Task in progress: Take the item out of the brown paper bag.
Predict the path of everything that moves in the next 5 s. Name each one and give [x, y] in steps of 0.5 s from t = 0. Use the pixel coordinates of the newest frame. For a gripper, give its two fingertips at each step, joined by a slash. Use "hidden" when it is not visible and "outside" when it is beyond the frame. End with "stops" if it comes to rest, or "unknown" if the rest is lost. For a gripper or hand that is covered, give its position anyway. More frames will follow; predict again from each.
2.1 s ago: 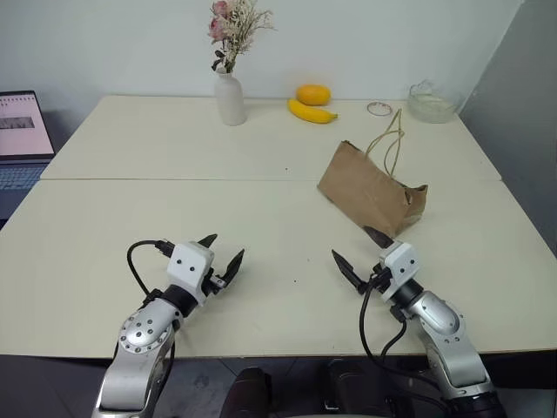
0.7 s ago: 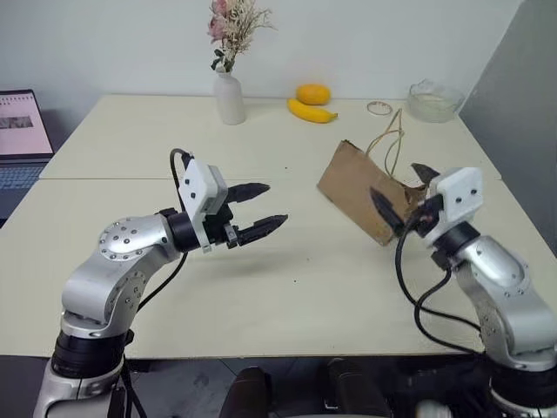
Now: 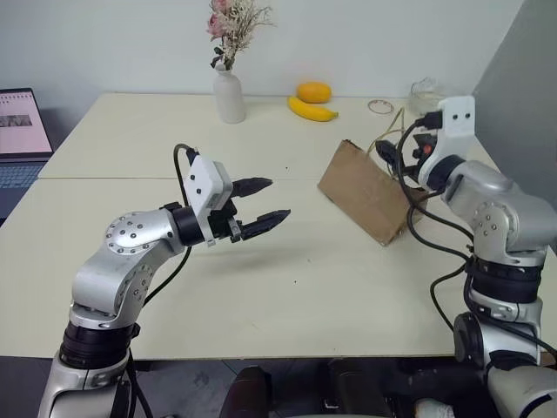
brown paper bag: [372, 190] [373, 189] [366, 177] [339, 158] [287, 171] [300, 172] [292, 172] [291, 170] [310, 162] [309, 168] [315, 167]
left gripper: [273, 181]/[292, 210] [270, 185]/[289, 214] [258, 192]/[278, 220] [234, 205]/[259, 227] [217, 210]/[244, 230] [210, 204]/[238, 225] [209, 199]/[237, 220] [207, 194]/[236, 216] [206, 194]/[235, 215] [206, 192]/[235, 213] [210, 187]/[238, 209]
right gripper: [376, 142]/[413, 134] [387, 132]/[391, 128] [377, 105]/[381, 101] [343, 71]/[347, 67] [293, 87]/[298, 83] [289, 98]/[294, 94] [288, 89]/[292, 86] [289, 85]/[294, 82] [301, 98]/[306, 94] [302, 109]/[306, 105] [313, 112]/[318, 109]

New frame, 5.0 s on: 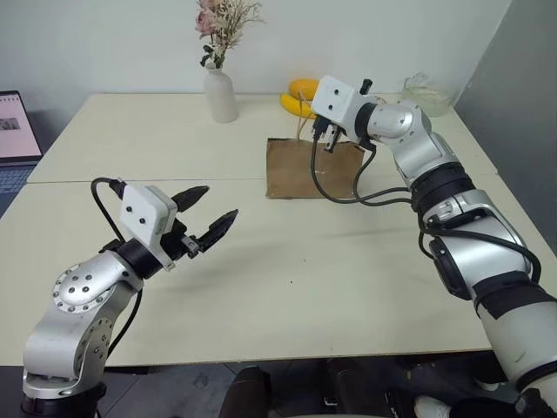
brown paper bag: [315, 167] [315, 167] [318, 167] [320, 168] [322, 168] [322, 169] [327, 175] [324, 170] [326, 171] [328, 173] [333, 188]
left gripper: [210, 187]/[238, 209] [218, 175]/[246, 196] [217, 167]/[246, 186] [231, 152]/[252, 164] [253, 139]/[263, 146] [283, 138]/[286, 142] [290, 162]/[292, 166] [292, 192]/[294, 196] [298, 160]/[300, 164] [303, 151]/[305, 154] [304, 188]/[306, 192]
right gripper: [313, 112]/[318, 109] [316, 116]/[322, 110] [314, 141]/[332, 103] [333, 192]/[359, 157] [344, 228]/[376, 198] [344, 226]/[382, 201] [360, 239]/[397, 212] [371, 243]/[405, 213] [367, 241]/[401, 212] [360, 241]/[395, 212] [365, 245]/[398, 214]

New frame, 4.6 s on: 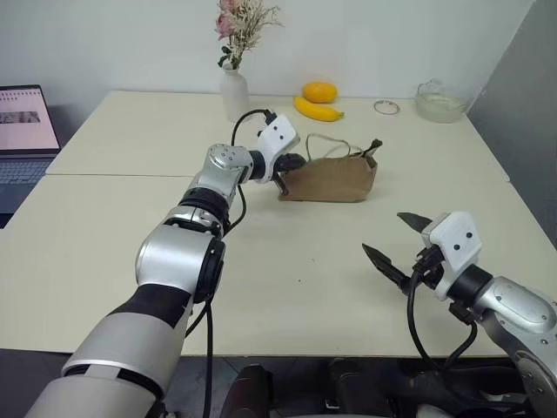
brown paper bag: [330, 176] [334, 191] [336, 200] [336, 200] [335, 200] [335, 200] [334, 200] [333, 197] [330, 196] stops
left gripper: [304, 159]/[306, 162] [304, 195]/[306, 200] [302, 220]/[303, 233] [306, 223]/[305, 253] [319, 230]/[318, 250] [332, 237]/[331, 248] [342, 243]/[341, 246] [345, 200]/[345, 203] [341, 150]/[342, 154] [333, 115]/[335, 119] [337, 113]/[339, 117]
right gripper: [362, 243]/[396, 213] [366, 246]/[399, 214] [364, 259]/[394, 224] [355, 284]/[379, 244] [343, 289]/[366, 251] [331, 294]/[353, 258] [321, 293]/[339, 265] [323, 280]/[330, 270] [323, 274]/[326, 270] [322, 273]/[326, 270] [325, 284]/[334, 265]

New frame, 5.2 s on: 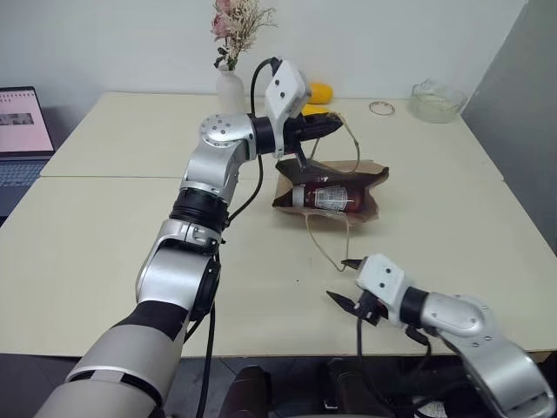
brown paper bag: [330, 192] [331, 197] [334, 198] [333, 198] [334, 200] [333, 200] [329, 197] [319, 191] [313, 194] [309, 196] [309, 197]
ketchup bottle: [328, 198] [329, 201] [331, 202] [331, 202] [331, 203] [330, 203] [327, 199] [327, 186] [360, 169] [404, 173] [420, 203]
left gripper: [341, 119]/[343, 123] [349, 124]/[350, 128] [347, 121]/[349, 125] [348, 119]/[350, 123] [346, 118]/[348, 122] [341, 115]/[343, 119] [340, 113]/[342, 118] [337, 111]/[339, 115] [332, 115]/[334, 119] [330, 121]/[332, 125] [329, 124]/[331, 127]
right gripper: [326, 291]/[340, 261] [351, 287]/[364, 253] [326, 239]/[348, 210] [319, 223]/[341, 192] [320, 221]/[334, 190] [324, 220]/[331, 191] [323, 215]/[329, 187] [323, 203]/[330, 170] [352, 194]/[361, 147] [391, 195]/[406, 153] [415, 218]/[430, 186]

